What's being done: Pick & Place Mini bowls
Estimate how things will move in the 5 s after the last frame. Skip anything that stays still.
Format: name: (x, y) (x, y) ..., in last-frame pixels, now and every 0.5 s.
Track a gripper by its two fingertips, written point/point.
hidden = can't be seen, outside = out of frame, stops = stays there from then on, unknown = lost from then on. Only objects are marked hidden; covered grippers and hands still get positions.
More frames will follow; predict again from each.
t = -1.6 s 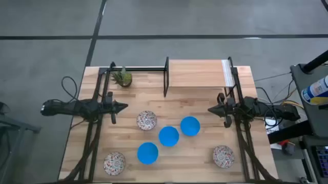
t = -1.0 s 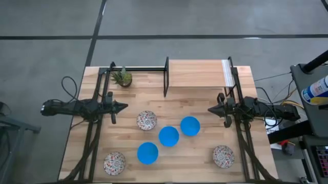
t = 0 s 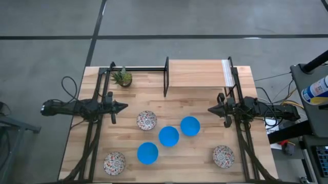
robot's right gripper: (208, 110)/(208, 110) (208, 110)/(208, 110) (210, 108)/(210, 108) (206, 107)/(206, 107) (203, 109)/(203, 109) (194, 117)/(194, 117) (194, 120)/(197, 116) (195, 121)/(197, 118) (194, 121)/(196, 119) (195, 122)/(195, 122) (193, 118)/(193, 118)

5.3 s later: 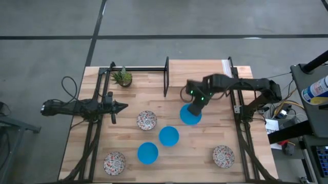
blue bowl: (191, 114) (203, 89) (214, 70) stops
robot's right gripper: (196, 107)/(196, 107) (211, 80)/(211, 80) (224, 69)/(224, 69) (221, 68)/(221, 68) (221, 69)/(221, 69) (220, 68)/(222, 68) (220, 67)/(225, 67) (217, 71)/(221, 70) (213, 88)/(215, 85) (210, 118)/(210, 113) (216, 139)/(213, 134)

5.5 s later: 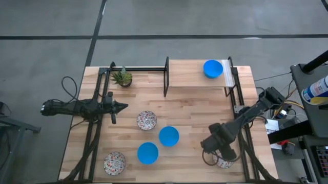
speckled patterned bowl: (223, 156) (223, 156) (224, 158) (223, 159) (210, 147) (194, 131) (186, 100) (183, 80) (181, 71) stops
robot's right gripper: (222, 150)/(220, 144) (223, 149)/(221, 145) (222, 149)/(222, 148) (222, 151)/(222, 151) (216, 149)/(216, 149) (199, 130)/(199, 130) (194, 93)/(194, 93) (189, 76)/(189, 76) (190, 72)/(190, 72) stops

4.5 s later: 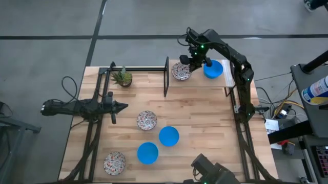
blue bowl: (169, 136) (169, 136) (169, 136) (169, 136) (169, 136) (169, 136) (169, 136) (169, 136) (169, 136) (171, 137) (174, 128)
robot's right gripper: (189, 72)/(190, 72) (189, 72)/(191, 72) (190, 70)/(193, 70) (187, 78)/(190, 77) (175, 103)/(176, 100) (169, 122)/(169, 119) (168, 128)/(167, 124) (167, 130)/(167, 126) (170, 130)/(171, 128) (171, 130)/(171, 130) (175, 123)/(175, 123)

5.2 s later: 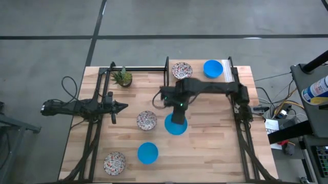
blue bowl: (176, 124) (183, 93) (195, 68) (207, 59) (213, 61) (215, 65) (216, 65) (216, 66) (214, 65) (213, 65) (212, 66)
robot's right gripper: (178, 116)/(178, 116) (190, 88)/(190, 88) (202, 67)/(202, 67) (215, 57)/(215, 57) (224, 67)/(224, 67) (223, 66)/(223, 66) (223, 67)/(223, 67) (223, 67)/(223, 67) (222, 67)/(222, 67) (221, 67)/(221, 67) (219, 66)/(223, 66)

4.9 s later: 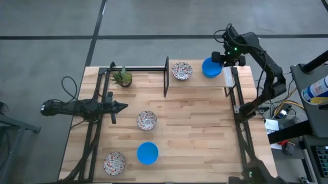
robot's right gripper: (219, 66)/(222, 67) (219, 63)/(224, 64) (219, 57)/(223, 58) (219, 57)/(220, 57) (220, 62)/(220, 62) (220, 59)/(220, 59) (210, 61)/(210, 61) (203, 71)/(203, 71) (201, 84)/(201, 84) (202, 92)/(202, 92) (194, 101)/(194, 101)

